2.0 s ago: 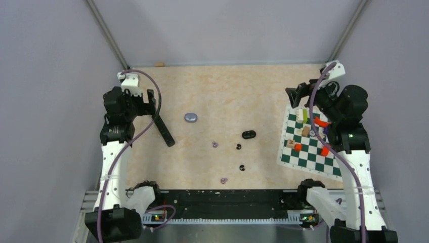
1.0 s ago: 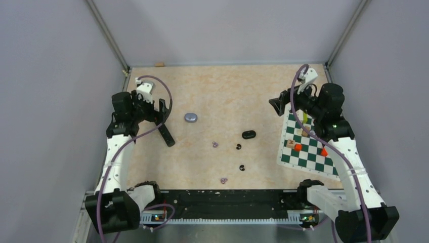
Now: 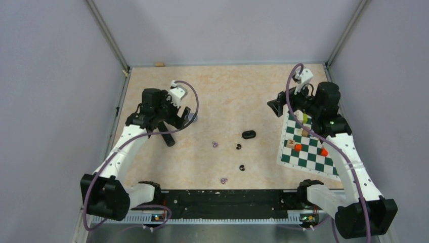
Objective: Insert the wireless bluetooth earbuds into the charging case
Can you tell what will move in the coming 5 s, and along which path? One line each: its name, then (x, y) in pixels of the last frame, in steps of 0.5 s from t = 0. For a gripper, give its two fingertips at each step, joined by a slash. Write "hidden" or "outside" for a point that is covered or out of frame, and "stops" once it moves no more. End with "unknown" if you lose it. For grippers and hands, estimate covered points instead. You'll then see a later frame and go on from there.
lavender charging case: (190, 117) (190, 117) (190, 117) (190, 117) (190, 117) hidden hidden (192, 118) (195, 121) (198, 122) (199, 123)
robot's left gripper: (172, 109)/(187, 120) (173, 115)/(187, 129) (178, 115)/(190, 129) (174, 110)/(189, 121) (178, 111)/(193, 119) (180, 117)/(195, 124) (181, 117)/(197, 123) (184, 116)/(199, 122) (191, 116)/(205, 121) (192, 109)/(205, 115) (160, 106)/(175, 108)
robot's right gripper: (268, 102)/(284, 92) (268, 115)/(283, 101) (268, 116)/(282, 102) (268, 115)/(284, 102) (269, 115)/(285, 101) (269, 114)/(285, 100) (270, 114)/(285, 101) (270, 114)/(285, 101) (270, 114)/(285, 101) (258, 119)/(272, 106) (209, 116)/(221, 105)

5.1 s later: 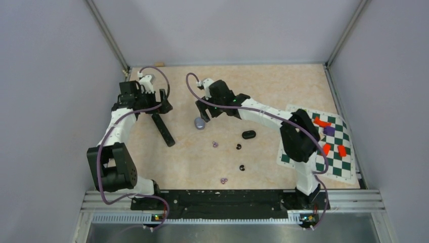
lavender charging case: (200, 123) (200, 123) (200, 123) hidden (219, 110) (221, 115) (221, 115) (221, 115) (220, 116) (219, 116) (213, 121)
robot's left gripper: (156, 107)/(172, 108) (153, 107)/(169, 105) (154, 107)/(169, 105) (162, 105)/(176, 104) (195, 92)/(205, 97) (213, 104)/(219, 110) (219, 109)/(223, 114) (220, 110)/(224, 114) (222, 111)/(225, 115) (223, 113)/(224, 115) (213, 119)/(214, 124)
robot's right gripper: (202, 117)/(214, 108) (195, 129)/(205, 122) (198, 126)/(204, 122) (206, 122)/(210, 115) (223, 115)/(226, 107) (225, 114)/(229, 105) (224, 115)/(228, 106) (224, 115)/(228, 106) (223, 116)/(227, 107) (222, 121)/(229, 104) (236, 110)/(246, 86)

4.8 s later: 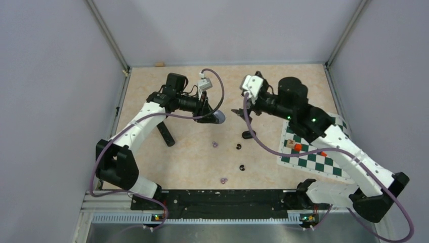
lavender charging case: (218, 117) (207, 126) (204, 134) (205, 135) (206, 137) stops
robot's left gripper: (217, 118)/(219, 121) (205, 130)/(206, 136) (204, 134)/(205, 139) (206, 134)/(206, 139) (206, 137)/(206, 141) (206, 139)/(205, 144) (206, 140)/(205, 145) stops
robot's right gripper: (232, 109)/(243, 86) (227, 132)/(232, 112) (210, 140)/(214, 121) (209, 135)/(215, 117) (209, 145)/(211, 131) (208, 148)/(209, 136) (208, 142)/(208, 138) stops

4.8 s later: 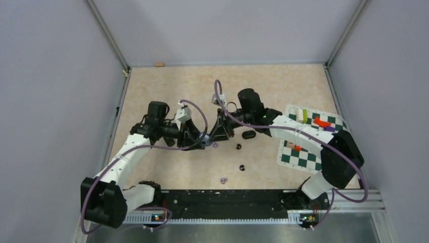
lavender charging case: (205, 139) (205, 139) (205, 140) (205, 139) (206, 139) (202, 133) (198, 128) (190, 126) (182, 125) (182, 129) (183, 130)
robot's left gripper: (206, 139)/(205, 147) (206, 138)/(205, 148) (206, 141)/(205, 146) (206, 140)/(206, 145) (206, 140)/(206, 145) (206, 141)/(206, 146) (198, 131)/(199, 136) (187, 126)/(188, 132) (181, 127)/(183, 132) (182, 131)/(183, 136) (183, 132)/(183, 138)
robot's right gripper: (208, 140)/(208, 137) (208, 139)/(208, 137) (208, 141)/(208, 138) (208, 141)/(208, 137) (209, 139)/(211, 132) (213, 130)/(217, 122) (220, 123)/(223, 112) (223, 140)/(226, 132) (223, 165)/(222, 158) (222, 174)/(221, 169) (222, 176)/(220, 171)

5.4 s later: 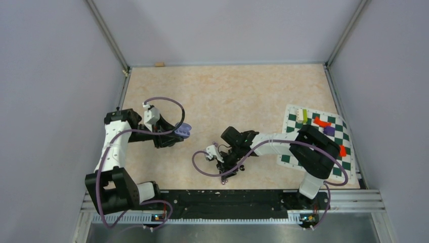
purple earbud: (224, 181) (225, 182) (225, 182) (225, 183) (225, 184) (226, 184) (226, 178) (227, 158) (227, 144) stops
robot's right gripper: (221, 179)/(220, 175) (223, 182)/(222, 178) (223, 180)/(222, 178) (221, 179)/(219, 175) (222, 184)/(220, 180) (223, 183)/(222, 181) (224, 179)/(224, 178) (226, 149)/(226, 148) (227, 139)/(229, 136) (230, 138)/(232, 135) (230, 133)/(232, 132)

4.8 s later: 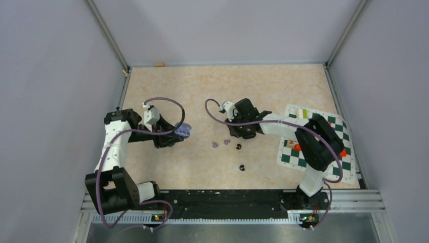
purple earbud: (227, 142) (227, 142) (227, 143) (226, 147) (225, 151) (225, 151) (225, 150) (225, 150) (226, 152) (227, 155) (226, 148)
robot's right gripper: (231, 134)/(232, 132) (228, 137)/(229, 135) (227, 140)/(228, 139) (227, 144)/(228, 143) (229, 150)/(229, 149) (231, 144)/(231, 143) (227, 146)/(228, 145) (225, 148)/(226, 146) (225, 149)/(226, 147) (226, 152)/(226, 152) (226, 145)/(226, 145)

